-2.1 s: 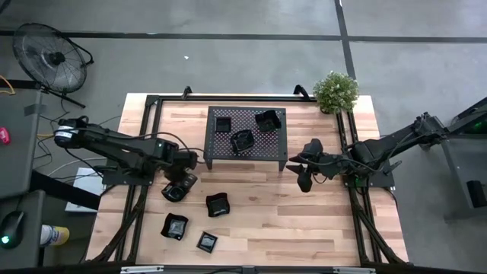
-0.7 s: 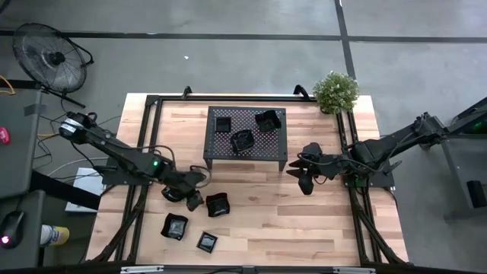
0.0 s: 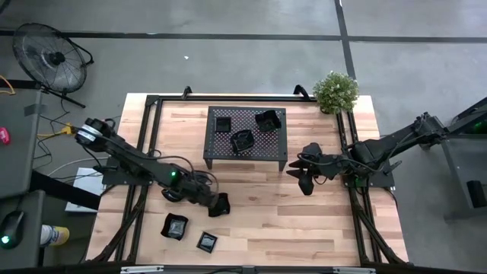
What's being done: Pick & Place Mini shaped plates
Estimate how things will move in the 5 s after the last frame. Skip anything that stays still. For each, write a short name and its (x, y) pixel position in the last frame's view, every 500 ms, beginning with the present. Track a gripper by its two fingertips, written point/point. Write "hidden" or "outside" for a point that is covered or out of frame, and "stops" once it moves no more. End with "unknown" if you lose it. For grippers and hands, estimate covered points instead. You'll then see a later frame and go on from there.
robot's left gripper: (207, 202)/(211, 203) (208, 200)/(212, 201) (207, 200)/(211, 201) (208, 200)/(212, 201) (209, 200)/(212, 201) (211, 201)/(211, 201) (212, 199)/(212, 199) (213, 197)/(213, 197) (216, 197)/(216, 197) (218, 197)/(218, 197) (222, 187)/(222, 187)
robot's right gripper: (286, 172)/(288, 166) (286, 172)/(288, 166) (286, 170)/(288, 164) (286, 170)/(288, 164) (286, 170)/(288, 164) (286, 170)/(289, 164) (286, 171)/(288, 165) (275, 178)/(277, 173) (255, 189)/(258, 185) (242, 210)/(246, 208) (235, 206)/(241, 203)

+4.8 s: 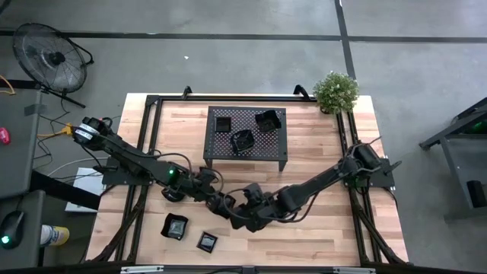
black wavy square dish: (221, 202) (221, 197) (221, 193) (221, 193) (221, 193) (221, 193) (220, 197) (226, 202) (237, 193) (254, 162) (267, 133)
robot's left gripper: (220, 195)/(220, 195) (223, 183)/(223, 183) (223, 183)/(223, 183) (223, 183)/(223, 183) (223, 183)/(223, 183) (223, 183)/(223, 183) (224, 183)/(227, 189) (221, 179)/(225, 189) (212, 168)/(215, 178) (211, 168)/(213, 177) (209, 166)/(210, 176)
robot's right gripper: (236, 211)/(240, 209) (237, 199)/(244, 196) (236, 198)/(243, 195) (233, 193)/(239, 190) (234, 190)/(237, 189) (237, 190)/(237, 190) (236, 192)/(236, 192) (237, 195)/(237, 195) (246, 188)/(246, 188) (263, 152)/(263, 152) (277, 121)/(277, 121)

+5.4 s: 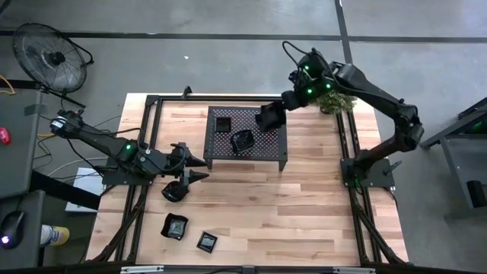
robot's left gripper: (208, 164)/(209, 174) (208, 163)/(209, 173) (207, 163)/(209, 173) (207, 163)/(209, 173) (207, 163)/(209, 173) (207, 163)/(209, 173) (207, 163)/(209, 173) (207, 163)/(209, 173) (206, 164)/(208, 173) (204, 170)/(205, 179) (196, 181)/(196, 190)
robot's right gripper: (280, 109)/(280, 109) (276, 107)/(276, 107) (276, 110)/(276, 110) (276, 110)/(276, 110) (275, 111)/(275, 111) (275, 112)/(275, 112) (275, 112)/(275, 112) (273, 113)/(276, 112) (279, 109)/(281, 108) (285, 123)/(287, 121) (278, 160)/(280, 158)

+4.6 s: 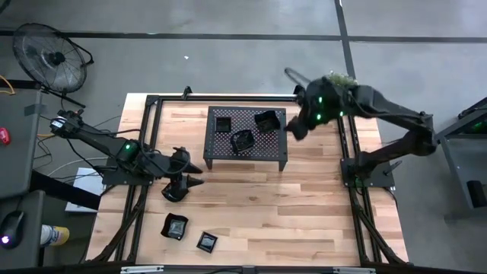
robot's left gripper: (203, 172)/(204, 182) (194, 184)/(194, 193) (177, 201)/(181, 206) (164, 216)/(172, 219) (159, 221)/(169, 225) (165, 221)/(170, 223) (165, 220)/(170, 222) (164, 220)/(170, 222) (166, 222)/(170, 224) (168, 224)/(169, 224) (177, 225)/(177, 225)
robot's right gripper: (283, 129)/(285, 127) (277, 171)/(279, 168) (269, 202)/(272, 196) (271, 205)/(272, 199) stops

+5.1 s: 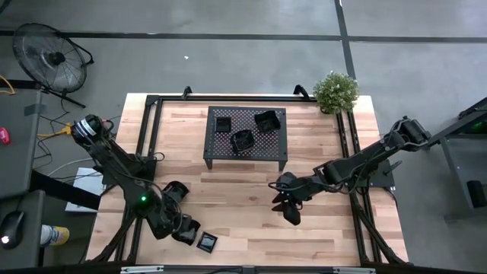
black wavy square dish: (186, 230) (202, 221) (217, 208) (224, 193) (230, 179) (231, 172) (232, 168) (233, 166) stops
robot's left gripper: (180, 226)/(180, 226) (199, 215)/(199, 215) (214, 198)/(214, 198) (226, 184)/(226, 184) (223, 170)/(223, 170) (223, 163)/(223, 163) (223, 161)/(223, 161) (226, 160)/(226, 160) (226, 160)/(226, 160) (227, 161)/(227, 161) (230, 167)/(232, 170)
robot's right gripper: (272, 210)/(272, 203) (268, 209)/(268, 202) (265, 214)/(266, 207) (237, 214)/(240, 206) (245, 198)/(251, 192) (239, 189)/(245, 182) (239, 178)/(246, 172) (240, 172)/(247, 167) (240, 172)/(245, 168) (244, 169)/(245, 168) (245, 168)/(245, 168)

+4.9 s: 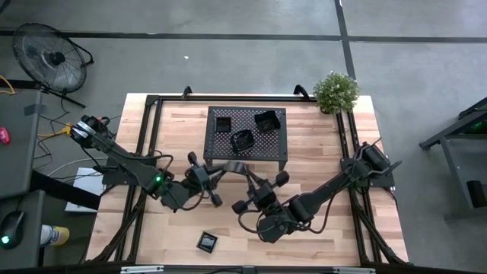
black wavy square dish: (236, 167) (237, 169) (236, 171) (236, 171) (236, 169) (235, 166) (245, 154) (261, 136) (268, 128) (268, 122) (266, 117)
robot's left gripper: (229, 165)/(230, 167) (230, 167)/(233, 173) (228, 170)/(231, 177) (228, 170)/(231, 177) (224, 163)/(231, 177) (220, 164)/(228, 179) (191, 159)/(201, 174) (186, 155)/(193, 170) (188, 163)/(193, 177) stops
robot's right gripper: (245, 169)/(245, 168) (245, 169)/(245, 169) (245, 168)/(245, 168) (245, 168)/(245, 168) (243, 170)/(243, 170) (244, 167)/(244, 167) (255, 148)/(255, 148) (272, 120)/(272, 120) (276, 118)/(276, 118) (278, 109)/(278, 109) (274, 102)/(274, 102)

